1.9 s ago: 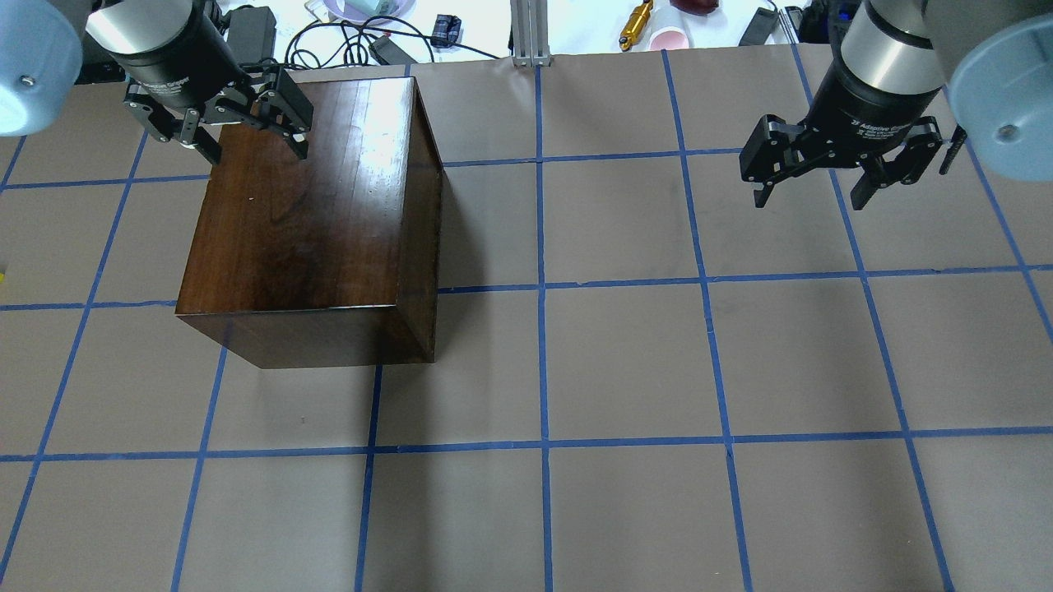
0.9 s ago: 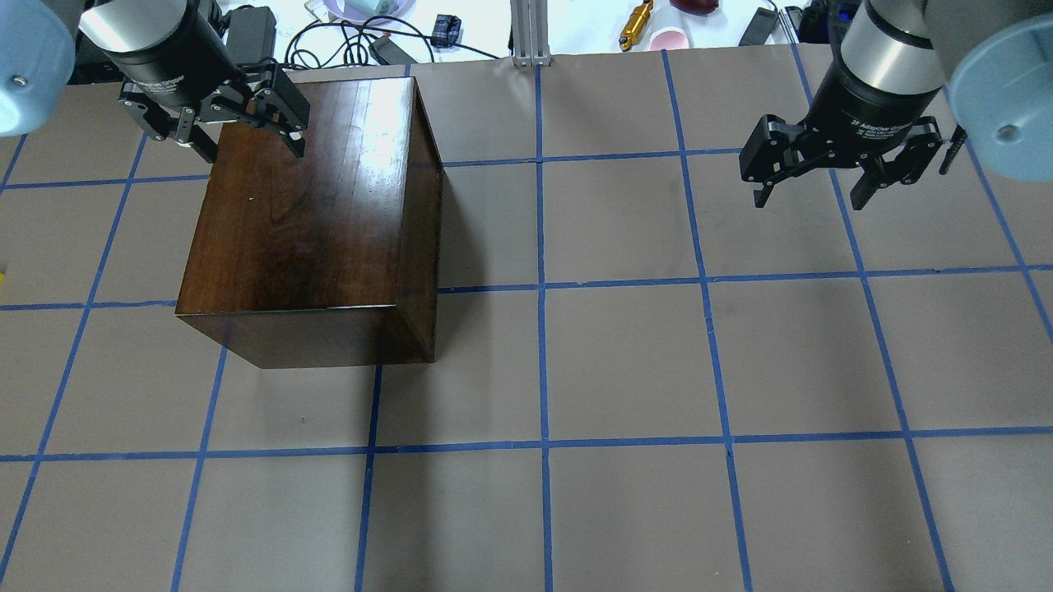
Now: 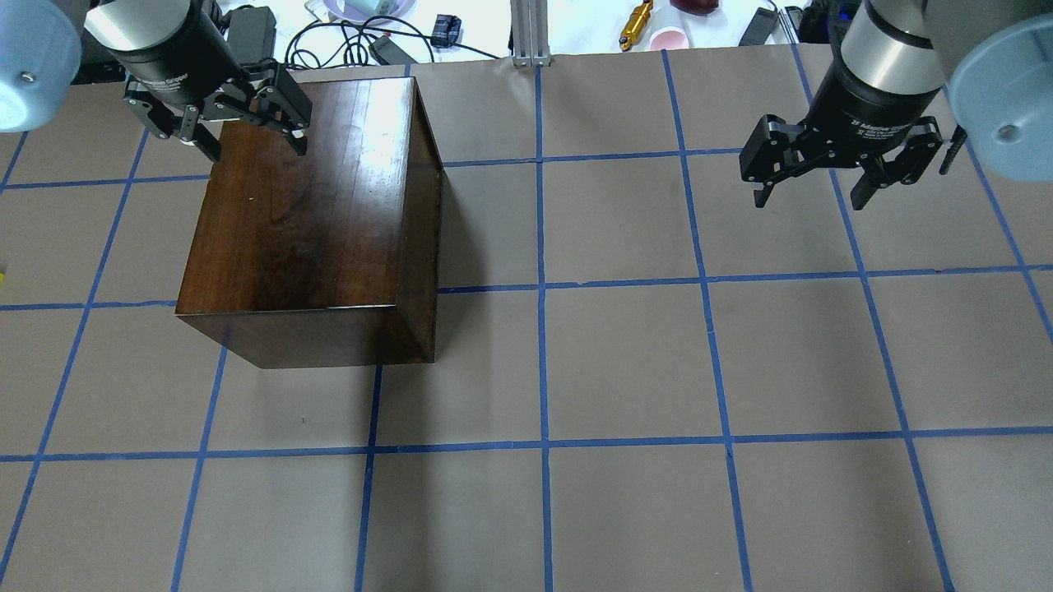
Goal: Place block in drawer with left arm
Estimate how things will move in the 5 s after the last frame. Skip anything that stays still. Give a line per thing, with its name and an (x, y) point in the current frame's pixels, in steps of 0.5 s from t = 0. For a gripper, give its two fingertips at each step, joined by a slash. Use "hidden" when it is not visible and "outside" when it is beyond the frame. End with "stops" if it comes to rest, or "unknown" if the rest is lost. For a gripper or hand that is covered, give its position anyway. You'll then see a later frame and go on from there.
robot's left gripper: (227, 159)/(308, 155) (206, 155)/(282, 152) (158, 165)/(226, 164) (125, 176)/(188, 173) (107, 183)/(162, 176) (121, 191)/(168, 182) (151, 204)/(191, 191) (171, 217)/(209, 202) (180, 228)/(216, 212) (184, 234)/(220, 219) (172, 236)/(210, 223)

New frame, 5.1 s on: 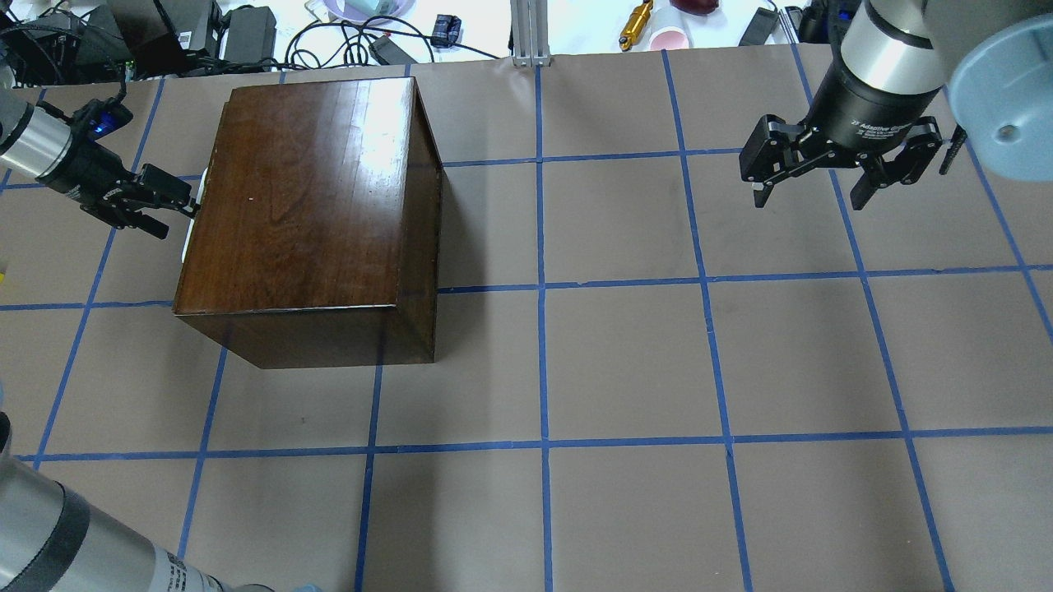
wooden drawer: (268, 217) (262, 217) (250, 219) (240, 219) (237, 219) (235, 219) (229, 220) (223, 221) (216, 222) (210, 222) (207, 222)
robot's left gripper: (170, 236)/(209, 223) (157, 235)/(198, 223) (145, 236)/(186, 224) (131, 235)/(173, 222) (127, 235)/(168, 222) (125, 235)/(167, 223) (119, 237)/(162, 228) (113, 238)/(155, 229) (102, 241)/(146, 232) (95, 241)/(139, 232) (84, 241)/(131, 234)

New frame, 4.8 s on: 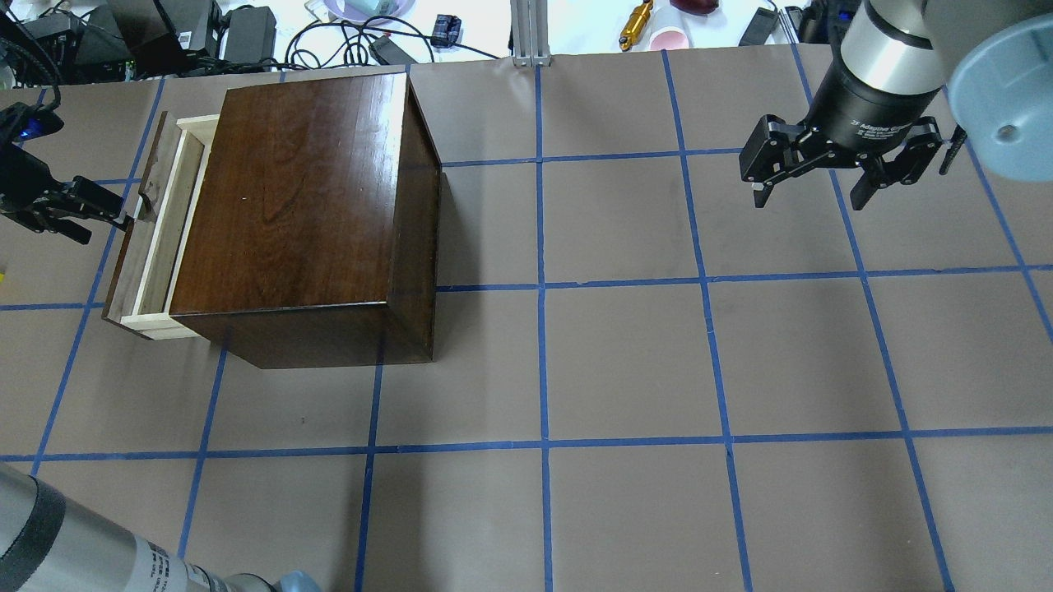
robot's left gripper: (90, 240)/(135, 232) (79, 241)/(127, 235) (74, 238)/(122, 232) (49, 227)/(100, 223) (3, 227)/(56, 224) outside/(20, 240) outside outside outside outside outside

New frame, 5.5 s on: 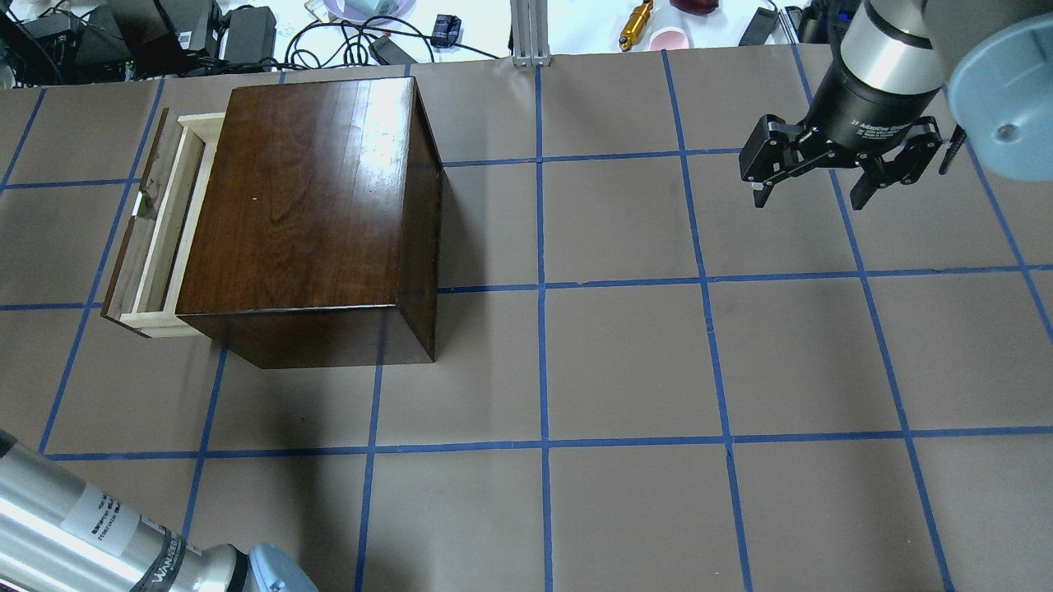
yellow block: hidden hidden hidden (4, 206) (44, 200) (96, 204) (149, 209) (175, 215) (191, 224) stops
robot's left gripper: outside outside outside outside/(5, 198) (56, 193)/(96, 193) (117, 197)/(157, 195) (149, 207)/(188, 204) (164, 213)/(202, 210) (143, 207)/(207, 202) (113, 195)/(184, 190) (67, 184)/(149, 179)

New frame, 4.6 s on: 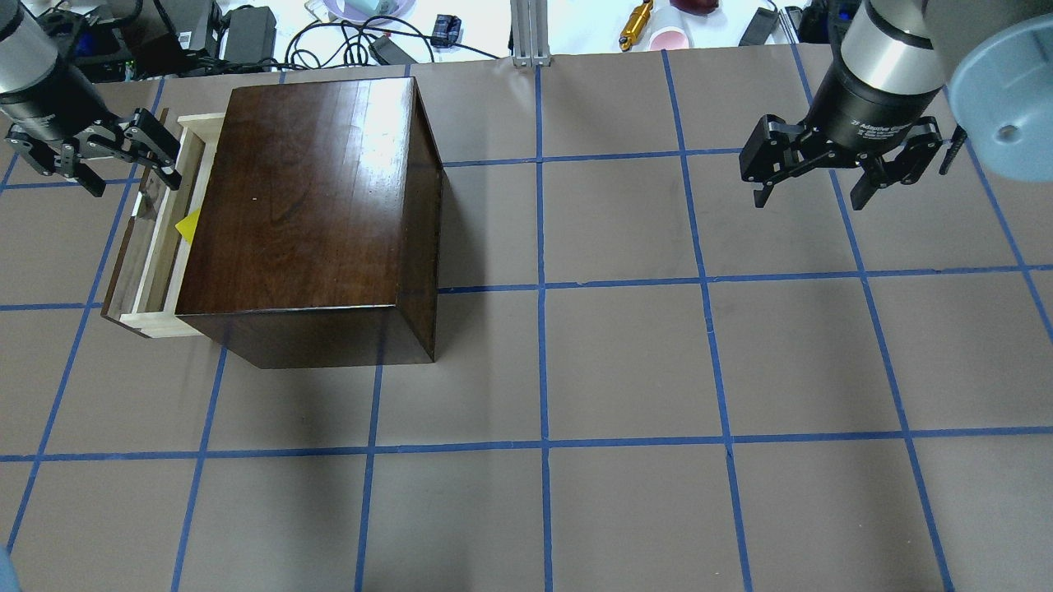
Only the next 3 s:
robot's left gripper: (103, 192)/(176, 187) (57, 184)/(142, 179) (56, 188)/(145, 183) (137, 180)/(227, 173) (221, 188)/(308, 178) stops

